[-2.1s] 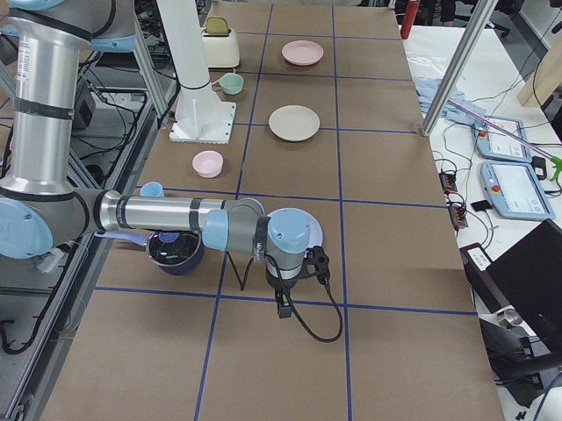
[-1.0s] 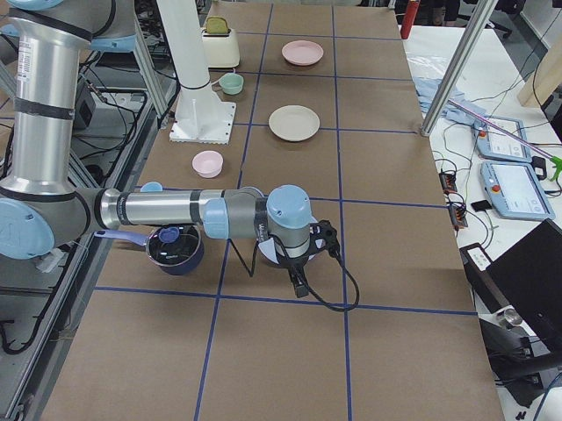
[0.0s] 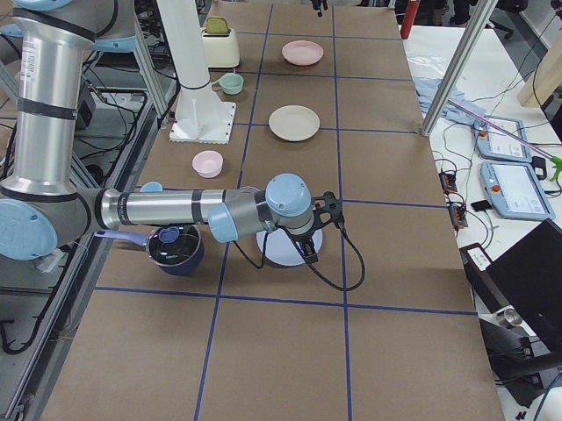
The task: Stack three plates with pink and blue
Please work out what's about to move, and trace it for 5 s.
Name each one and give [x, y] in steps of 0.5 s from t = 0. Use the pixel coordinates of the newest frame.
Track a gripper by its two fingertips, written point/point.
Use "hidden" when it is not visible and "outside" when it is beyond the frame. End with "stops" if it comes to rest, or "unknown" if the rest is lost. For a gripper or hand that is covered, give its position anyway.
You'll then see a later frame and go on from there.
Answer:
pink plate: [302, 53] [302, 53] [302, 53] [302, 52] [303, 51] [304, 52] [307, 62] [298, 92] [293, 113] [294, 118] [294, 122]
robot's left gripper: [323, 16]/[318, 22] [313, 36]/[310, 41] [307, 43]/[306, 47] [305, 46]/[304, 48] [304, 46]/[304, 47] [307, 43]/[307, 43] [307, 65]/[307, 65] [299, 92]/[299, 92] [292, 100]/[292, 100] [302, 80]/[300, 86] [318, 39]/[311, 47]
robot's right gripper: [300, 227]/[311, 255] [298, 227]/[308, 256] [297, 229]/[307, 257] [297, 229]/[307, 257] [296, 229]/[307, 258] [295, 230]/[305, 258] [295, 230]/[305, 258] [294, 230]/[304, 258] [294, 230]/[304, 258] [296, 234]/[305, 262] [292, 237]/[296, 263]

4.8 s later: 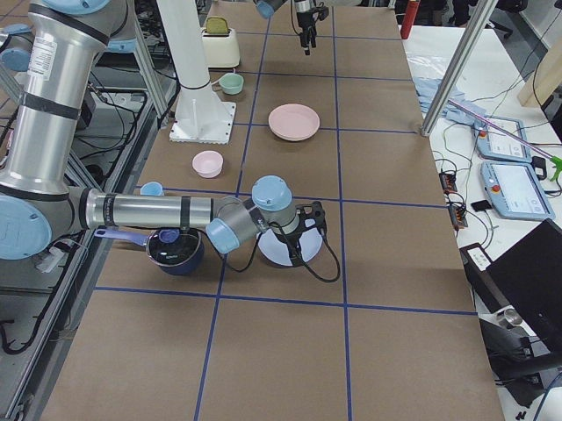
blue plate: [290, 237] [290, 237] [290, 237] [297, 212] [306, 178] [316, 144] [313, 124] [302, 111] [297, 109] [296, 114] [294, 119]
robot's left gripper: [312, 54]/[306, 61] [322, 24]/[314, 31] [322, 20]/[314, 28] [322, 20]/[314, 28] [322, 21]/[314, 29] [321, 19]/[313, 27] [322, 13]/[315, 22] [323, 13]/[315, 21] [322, 13]/[315, 22] [320, 14]/[313, 22] [316, 3]/[311, 12]
robot's right gripper: [295, 235]/[301, 262] [287, 249]/[291, 274] [284, 253]/[287, 272] [284, 264]/[285, 271] [292, 244]/[292, 245] [316, 183]/[316, 184] [315, 137]/[315, 138] [300, 122]/[300, 123] [294, 127]/[294, 129] [302, 117]/[300, 133] [324, 126]/[327, 143]

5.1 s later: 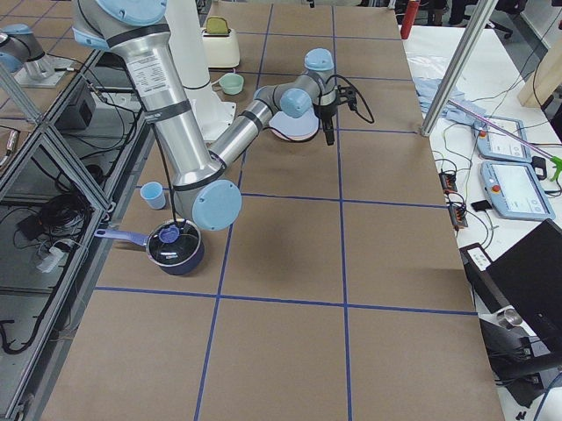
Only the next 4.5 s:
robot's left gripper: outside/[311, 9] outside outside outside stops
robot's right gripper: [328, 131]/[332, 148] [331, 170]/[340, 191] [299, 230]/[307, 257] [284, 255]/[289, 285] [278, 260]/[284, 291] [273, 269]/[277, 300] [274, 272]/[278, 303] [278, 272]/[283, 302] stops

